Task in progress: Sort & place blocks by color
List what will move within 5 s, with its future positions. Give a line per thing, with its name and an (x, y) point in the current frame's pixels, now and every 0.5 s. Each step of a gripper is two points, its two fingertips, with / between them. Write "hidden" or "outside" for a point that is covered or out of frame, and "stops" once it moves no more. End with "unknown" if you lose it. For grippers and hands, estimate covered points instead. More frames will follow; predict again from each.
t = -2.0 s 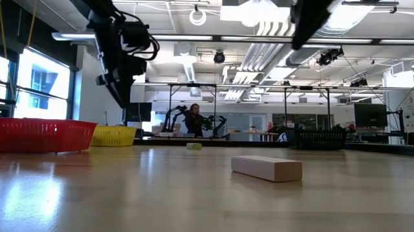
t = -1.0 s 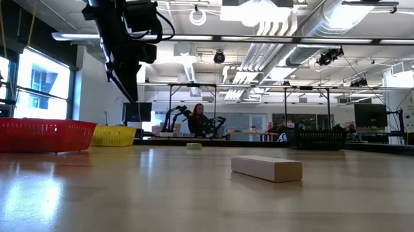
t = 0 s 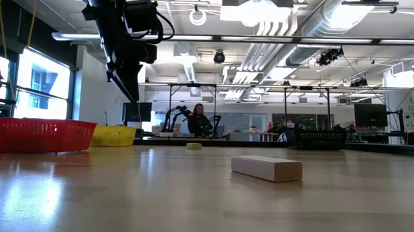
blue block: hidden hidden hidden (382, 117) (334, 95) (302, 80) (305, 98) (310, 120) hidden hidden hidden
robot's left gripper: (134, 102)/(136, 101) (134, 102)/(136, 101) (134, 102)/(136, 101) (136, 102)/(137, 101) (120, 99)/(117, 95) (112, 95)/(105, 90) (112, 93)/(106, 88) (104, 91)/(96, 85) (91, 87)/(82, 81) (93, 93)/(86, 89) (100, 95)/(93, 93)
robot's right gripper: outside outside outside outside (310, 89)/(311, 87) (291, 76)/(293, 75) (298, 98)/(300, 96) (303, 119)/(305, 117) (301, 121)/(306, 116) (280, 100)/(288, 100) (253, 82)/(262, 88)

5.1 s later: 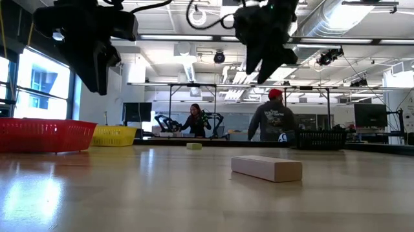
pale pink block: (267, 168) (267, 168) (267, 168) (267, 168) (267, 168) (267, 168) (267, 168) (267, 165) (269, 161) (241, 131) (189, 78)
robot's left gripper: (103, 95)/(95, 93) (106, 95)/(96, 93) (106, 95)/(96, 93) (107, 95)/(97, 93) (108, 95)/(98, 93) (108, 95)/(99, 93) (108, 95)/(99, 93) (107, 95)/(98, 93) (107, 95)/(98, 93) (113, 93)/(102, 92) (146, 78)/(135, 71)
robot's right gripper: (249, 76)/(258, 84) (233, 40)/(246, 57) outside/(230, 16) (224, 20)/(240, 50) (233, 31)/(253, 62) (235, 49)/(257, 70) (246, 114)/(269, 120) (251, 160)/(274, 160) (270, 177)/(284, 173) (239, 145)/(243, 144) (183, 80)/(186, 81)

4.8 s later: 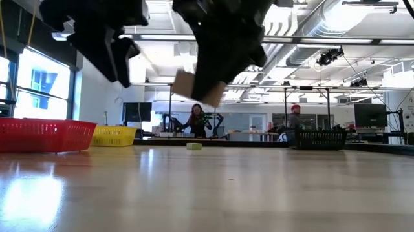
pale pink block: (199, 88) (173, 63) (167, 57) (160, 52) (122, 77) (87, 92) (47, 109) (57, 126) hidden hidden hidden
robot's left gripper: (127, 88)/(115, 83) (159, 64)/(148, 53) (163, 61)/(152, 50) (158, 57)/(156, 56) (133, 82)/(131, 82) (88, 92)/(87, 93) (45, 106)/(44, 107) (41, 106)/(36, 111) (40, 95)/(31, 99) outside outside
robot's right gripper: (198, 99)/(201, 100) (174, 72)/(176, 73) (154, 56)/(157, 58) (155, 60)/(159, 62) (154, 59)/(163, 63) (154, 60)/(165, 65) (158, 65)/(169, 69) stops

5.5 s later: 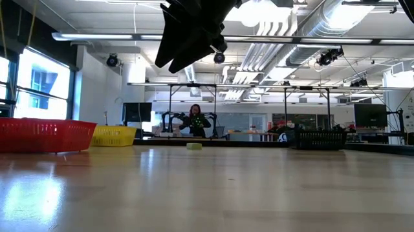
blue block: hidden hidden hidden hidden hidden (98, 44) (115, 44) (137, 43) (144, 47) (164, 64) (203, 86)
robot's left gripper: outside outside outside outside outside (93, 61)/(81, 59) (133, 50)/(127, 48) (148, 46)/(144, 44) (149, 50)/(144, 47) (149, 61)/(145, 60) (156, 78)/(156, 83)
robot's right gripper: (159, 66)/(171, 71) (160, 66)/(171, 71) (161, 67)/(173, 72) (165, 70)/(177, 75) (163, 68)/(173, 75) (140, 43)/(146, 54) (135, 39)/(139, 47) (143, 47)/(148, 51) (144, 49)/(148, 53) (164, 70)/(169, 71) (206, 95)/(211, 93)

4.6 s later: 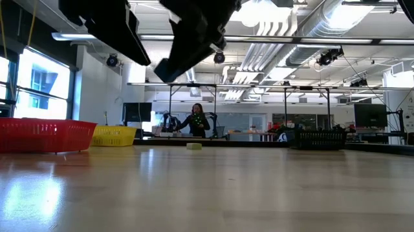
blue block: (169, 68) (212, 90) (241, 104) (237, 99) (231, 86) (233, 77) (270, 99) (298, 118) hidden hidden hidden
robot's left gripper: (150, 65)/(147, 65) (157, 81)/(158, 86) (153, 90)/(156, 96) (171, 87)/(174, 90) (175, 82)/(178, 86) (184, 81)/(183, 84) (174, 84)/(176, 88) (170, 87)/(172, 90) (168, 87)/(171, 91) (168, 87)/(171, 91) (155, 89)/(159, 94)
robot's right gripper: (169, 74)/(175, 74) (217, 100)/(221, 97) (244, 108)/(247, 105) (249, 111)/(252, 107) (220, 79)/(223, 77) (229, 79)/(233, 77) (269, 102)/(273, 101) (299, 122)/(302, 119) (313, 132)/(318, 125) (277, 116)/(284, 111) (223, 111)/(230, 112)

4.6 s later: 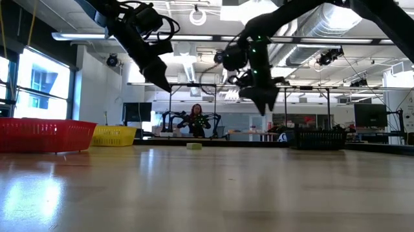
robot's left gripper: (168, 87)/(170, 91) (153, 90)/(157, 95) (149, 90)/(154, 95) (150, 90)/(154, 95) (137, 89)/(143, 95) (131, 90)/(138, 95) (133, 91)/(141, 96) (134, 92)/(141, 96) (145, 96)/(152, 97) (161, 93)/(167, 92) (178, 102)/(183, 101)
robot's right gripper: (264, 116)/(271, 112) (216, 108)/(222, 109) (188, 92)/(198, 96) (186, 111)/(199, 115) (187, 125)/(199, 127) (187, 137)/(200, 137) (190, 139)/(202, 138) (191, 119)/(203, 120) (200, 115)/(210, 115) (209, 103)/(219, 103) (212, 104)/(222, 104)

